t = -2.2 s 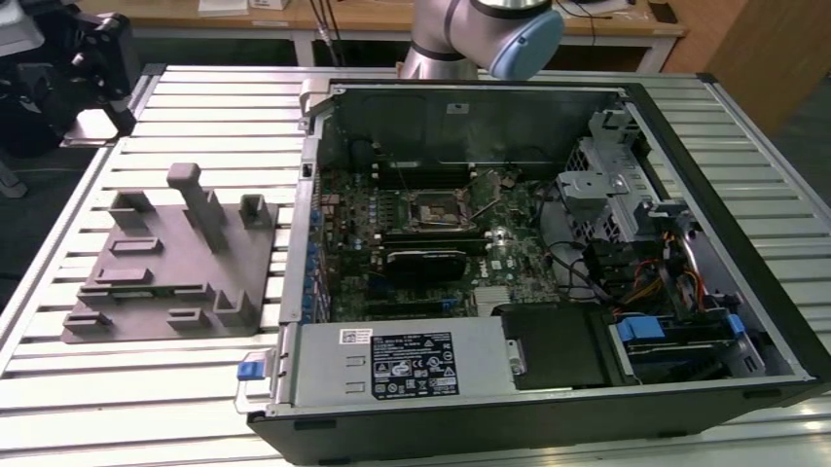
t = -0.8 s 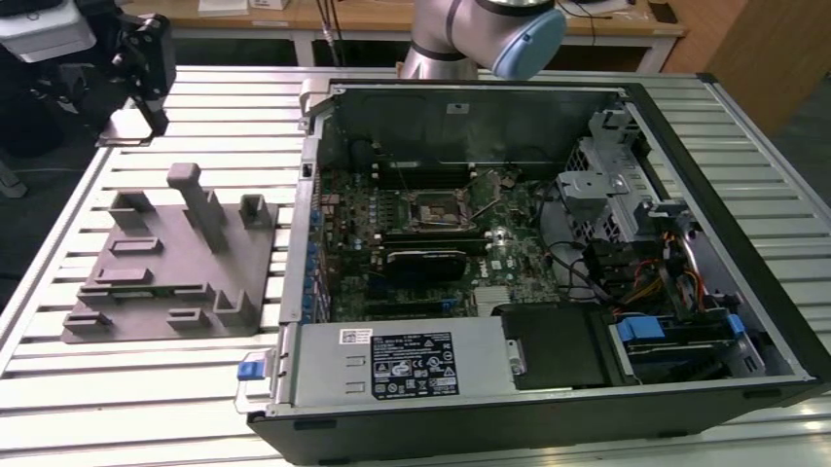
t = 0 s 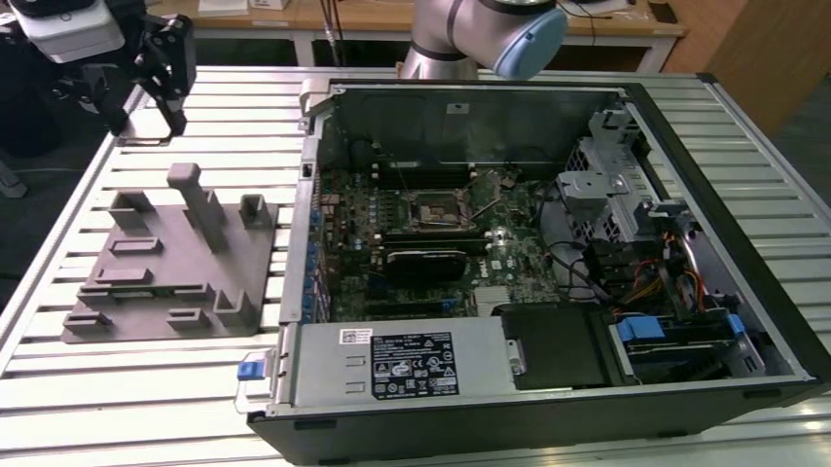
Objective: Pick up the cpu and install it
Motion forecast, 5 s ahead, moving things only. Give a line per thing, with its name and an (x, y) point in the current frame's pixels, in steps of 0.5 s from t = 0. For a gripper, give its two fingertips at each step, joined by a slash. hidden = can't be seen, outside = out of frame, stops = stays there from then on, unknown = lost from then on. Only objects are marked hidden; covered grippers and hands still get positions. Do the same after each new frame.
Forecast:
silver square CPU: (144, 127) (156, 126) (168, 126) (180, 126) (192, 126) (204, 126) (216, 126) (228, 126) (240, 126) (254, 126) (267, 126)
gripper: (187, 146)/(140, 147) (199, 146)/(151, 147) (210, 145)/(163, 147) (220, 145)/(173, 146) (231, 145)/(184, 146) (241, 145)/(195, 146) (252, 144)/(205, 146) (262, 144)/(216, 145) (274, 144)/(228, 145) (287, 143)/(241, 145) (299, 143)/(254, 144)

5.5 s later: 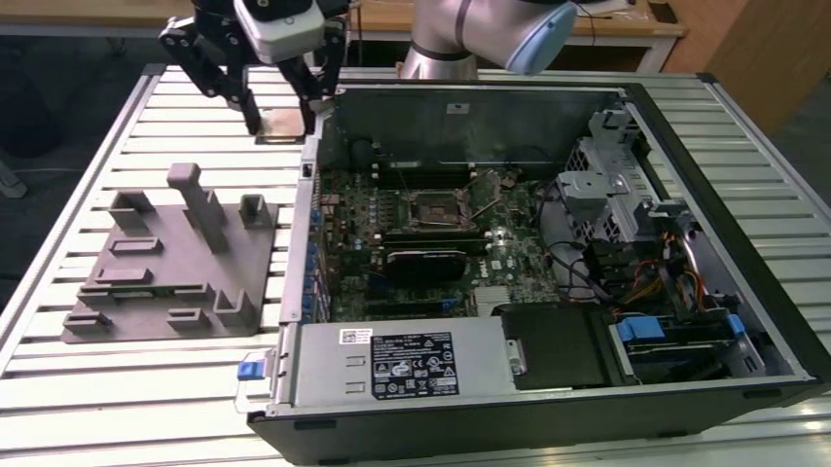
silver square CPU: (280, 126) (295, 126) (311, 126) (327, 125) (342, 125) (358, 125) (375, 125) (392, 125) (411, 125) (429, 125) (444, 125)
gripper: (313, 143)/(267, 144) (326, 143)/(281, 144) (341, 142)/(296, 143) (355, 142)/(310, 143) (370, 141)/(325, 143) (384, 141)/(340, 142) (398, 141)/(354, 142) (415, 140)/(371, 141) (433, 140)/(390, 141) (451, 140)/(407, 141) (464, 139)/(421, 140)

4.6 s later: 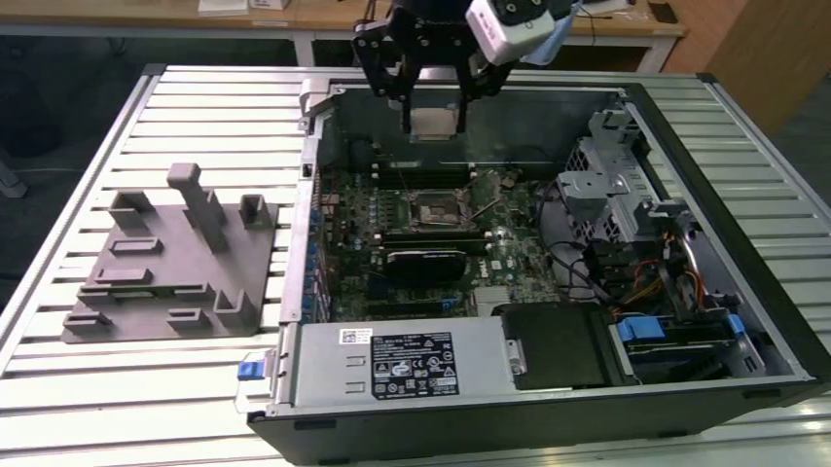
silver square CPU: (432, 125) (447, 125) (459, 127) (464, 133) (466, 140) (465, 146) (464, 151) (462, 156) (460, 159) stops
gripper: (454, 140)/(410, 141) (467, 139)/(424, 140) (479, 141)/(436, 142) (482, 147)/(440, 148) (484, 153)/(443, 154) (483, 159)/(442, 160) (481, 164)/(441, 165) (479, 168)/(440, 169) (477, 171)/(439, 172) stops

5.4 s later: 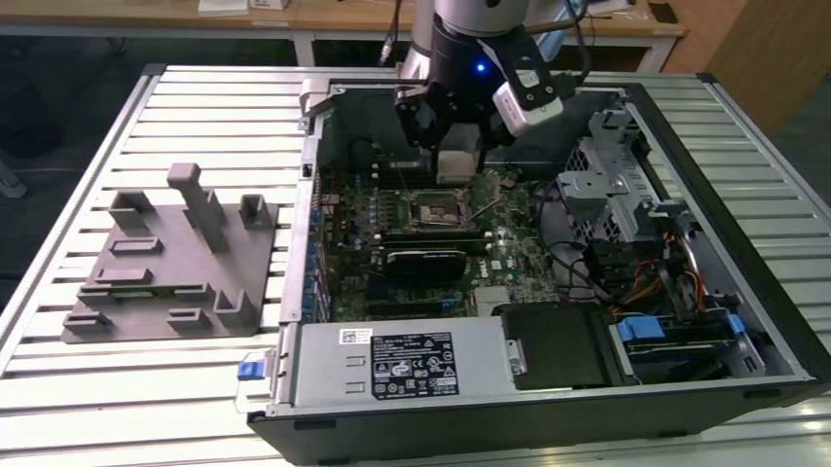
silver square CPU: (456, 166) (455, 168) (454, 169) (453, 171) (452, 173) (450, 174) (449, 175) (449, 176) (448, 180) (447, 184) (446, 187)
gripper: (473, 177)/(436, 178) (472, 179)/(436, 180) (471, 181)/(435, 182) (470, 183)/(434, 183) (469, 184)/(434, 185) (468, 185)/(433, 186) (466, 186)/(432, 186) (465, 187)/(431, 187) (464, 189)/(431, 190) (463, 194)/(430, 194) (461, 197)/(429, 198)

